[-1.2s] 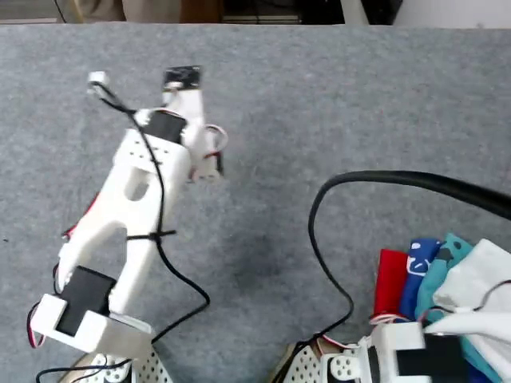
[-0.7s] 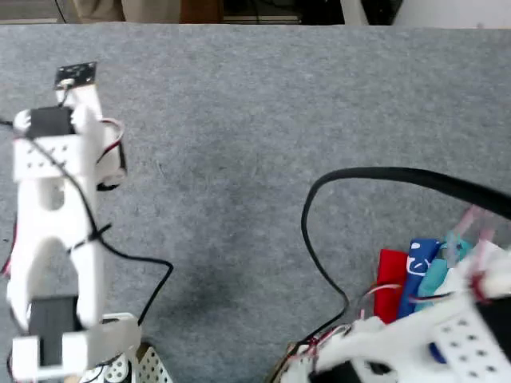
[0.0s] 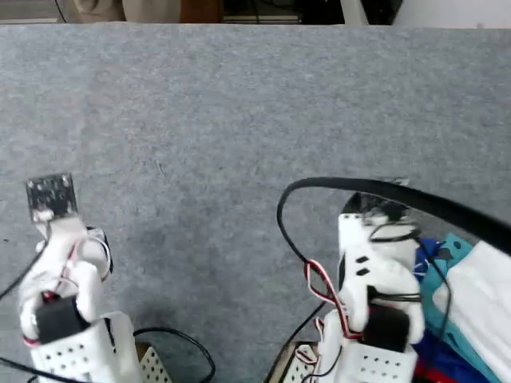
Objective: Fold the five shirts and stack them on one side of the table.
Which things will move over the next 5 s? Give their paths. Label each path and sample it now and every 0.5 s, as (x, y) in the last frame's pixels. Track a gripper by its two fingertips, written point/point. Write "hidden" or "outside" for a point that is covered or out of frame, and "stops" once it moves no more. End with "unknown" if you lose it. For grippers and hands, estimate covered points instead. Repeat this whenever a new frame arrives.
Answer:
left gripper: (99, 268)/(89, 270) (113, 282)/(104, 284) (122, 290)/(113, 292) stops
right gripper: (367, 203)/(355, 199) (352, 242)/(341, 239) (343, 265)/(333, 263) stops

